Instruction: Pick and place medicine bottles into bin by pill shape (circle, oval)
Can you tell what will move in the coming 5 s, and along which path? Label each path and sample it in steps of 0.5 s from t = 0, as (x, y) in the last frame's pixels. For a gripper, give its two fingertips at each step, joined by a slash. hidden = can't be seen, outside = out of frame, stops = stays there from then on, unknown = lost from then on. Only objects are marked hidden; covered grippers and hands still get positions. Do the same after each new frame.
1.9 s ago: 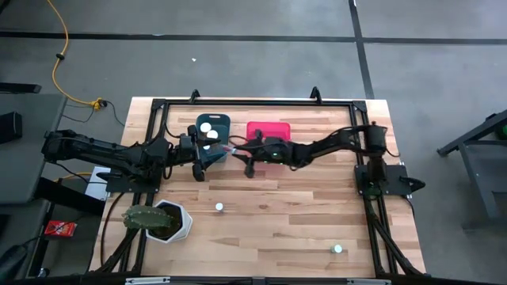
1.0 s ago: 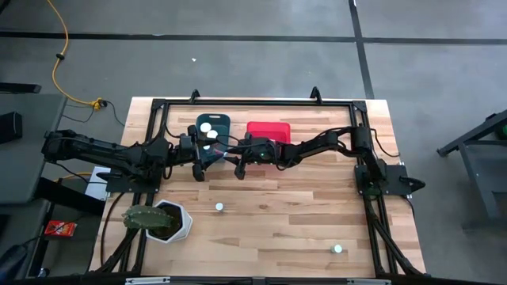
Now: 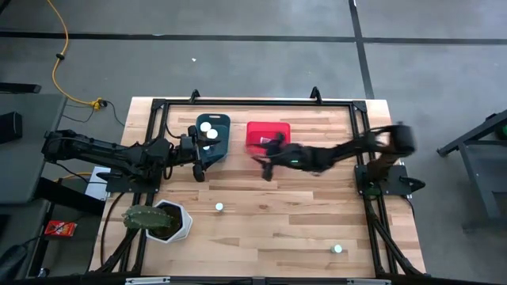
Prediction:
small white-capped medicine bottle: (219, 207) (219, 207) (219, 207) (219, 207) (219, 207) (219, 207) (219, 207) (219, 207) (219, 207) (219, 206) (226, 182)
robot's left gripper: (221, 142)/(224, 155) (221, 141)/(224, 155) (221, 141)/(224, 154) (221, 141)/(224, 154) (229, 164)/(228, 176) (231, 191)/(227, 204) (224, 198)/(220, 212) (223, 202)/(219, 215) (224, 201)/(221, 213) (223, 204)/(221, 210) (230, 179)/(229, 185)
robot's right gripper: (251, 157)/(255, 146) (290, 165)/(290, 153) stops

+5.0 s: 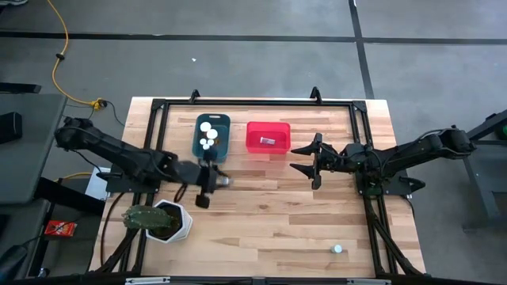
small white-capped medicine bottle: (226, 182) (224, 142) (220, 143) (215, 145) stops
robot's left gripper: (230, 179)/(229, 185) (229, 138)/(231, 143) (218, 139)/(221, 142) (217, 143)/(220, 146) (216, 143)/(220, 147) (218, 137)/(223, 143) (221, 147)/(221, 157) (213, 142)/(214, 152) stops
robot's right gripper: (290, 164)/(290, 152) (289, 164)/(290, 152) (289, 163)/(291, 151) (289, 162)/(291, 150) (289, 162)/(291, 150) (289, 162)/(291, 150) (289, 162)/(291, 150) (289, 162)/(291, 150) (290, 163)/(290, 152) (302, 208)/(303, 195) (327, 244)/(334, 235)

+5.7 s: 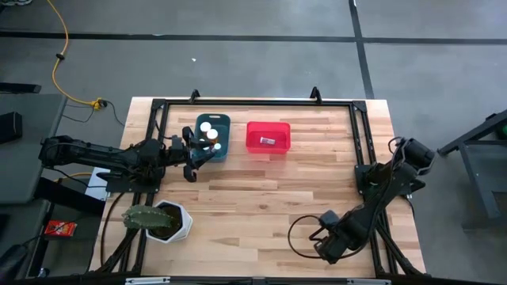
robot's right gripper: (332, 246)/(342, 239) (333, 252)/(342, 245) (335, 253)/(344, 246) (337, 250)/(345, 244) (337, 247)/(340, 243) (297, 203)/(298, 197) (274, 146)/(275, 140) (281, 139)/(283, 134) (284, 144)/(286, 140) (282, 142)/(286, 133) (280, 140)/(284, 132)

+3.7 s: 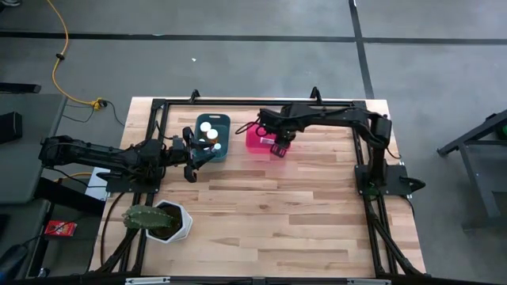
robot's left gripper: (215, 145)/(216, 155) (215, 145)/(216, 155) (215, 146)/(216, 155) (215, 146)/(216, 155) (214, 141)/(216, 151) (195, 135)/(196, 138) (198, 148)/(198, 148) (201, 159)/(201, 159) stops
robot's right gripper: (283, 143)/(286, 138) (283, 145)/(286, 139) (282, 139)/(285, 129) (281, 142)/(285, 133) (285, 145)/(288, 136) (286, 147)/(288, 138) (286, 147)/(288, 138) (287, 149)/(289, 140) (302, 153)/(302, 153) (312, 159)/(312, 159) (319, 160)/(319, 160)

